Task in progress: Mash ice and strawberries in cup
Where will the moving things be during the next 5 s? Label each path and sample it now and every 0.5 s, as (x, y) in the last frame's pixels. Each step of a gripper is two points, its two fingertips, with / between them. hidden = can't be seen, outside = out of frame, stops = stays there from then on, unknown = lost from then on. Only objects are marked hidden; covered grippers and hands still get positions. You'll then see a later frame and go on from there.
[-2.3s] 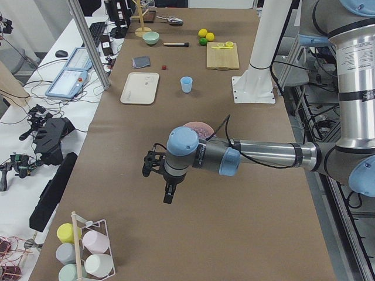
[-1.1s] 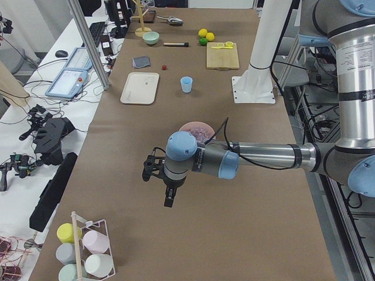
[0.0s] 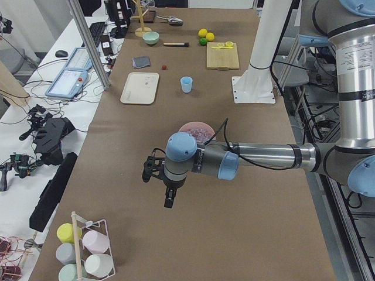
robot's left gripper: (168, 204)/(173, 183) (169, 206)/(174, 185) (166, 201)/(170, 180) (150, 177)/(158, 158) (151, 153)/(159, 135) (159, 139)/(166, 124) (174, 130)/(182, 118) (183, 129)/(191, 118) (184, 131)/(191, 121) stops

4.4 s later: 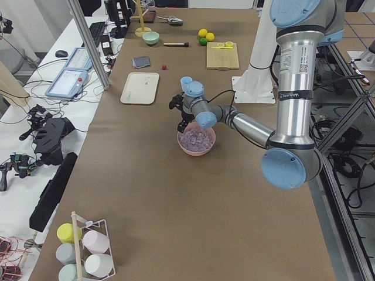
robot's left gripper: (181, 132)/(189, 123) (182, 133)/(191, 123) (184, 135)/(192, 125) (183, 136)/(193, 127) (183, 137)/(192, 127) (182, 137)/(191, 127) (181, 136)/(191, 127) (181, 137)/(191, 127) (181, 139)/(191, 129) stops

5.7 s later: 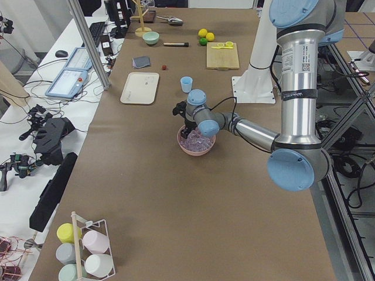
robot's left gripper: (186, 138)/(192, 131) (183, 135)/(190, 128) (181, 133)/(187, 126) (183, 127)/(184, 126) (183, 130)/(186, 127) (185, 136)/(193, 126) (189, 139)/(197, 130) (189, 141)/(197, 133) stops

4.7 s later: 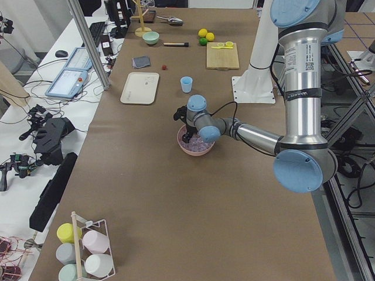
clear ice cube: (186, 142) (186, 142) (186, 142) (186, 142) (186, 142) (186, 142) (186, 142) (187, 138) (182, 129) (183, 109) (186, 86)
robot's left gripper: (187, 142)/(195, 134) (188, 142)/(195, 134) (187, 144)/(195, 136) (188, 143)/(194, 137) (189, 142)/(193, 137) (189, 142)/(194, 137) (190, 141)/(193, 138) (190, 138)/(193, 135) (186, 129)/(189, 126) (176, 104)/(179, 101) (184, 81)/(186, 78)

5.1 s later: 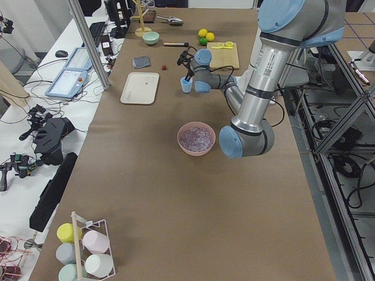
robot's left gripper: (186, 79)/(188, 75) (186, 76)/(188, 73) (182, 78)/(184, 75) (182, 78)/(185, 73) (178, 83)/(184, 73) (176, 99)/(183, 88) (181, 117)/(190, 106) (185, 132)/(197, 123) (188, 139)/(201, 131) (194, 143)/(207, 135) (196, 145)/(209, 137)

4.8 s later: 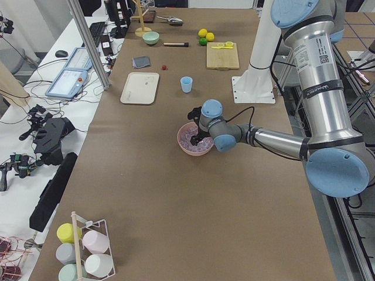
clear ice cube: (196, 146) (196, 146) (196, 146) (196, 146) (196, 146) (196, 145) (196, 144) (185, 128) (180, 105) (180, 82) (187, 76)
robot's left gripper: (196, 144)/(209, 137) (197, 146)/(208, 139) (197, 147)/(208, 140) (198, 148)/(209, 141) (200, 148)/(209, 142) (202, 147)/(206, 144) (202, 144)/(206, 142) (193, 130)/(197, 128) (179, 101)/(182, 98) (184, 80)/(187, 77) (188, 77)/(191, 74)

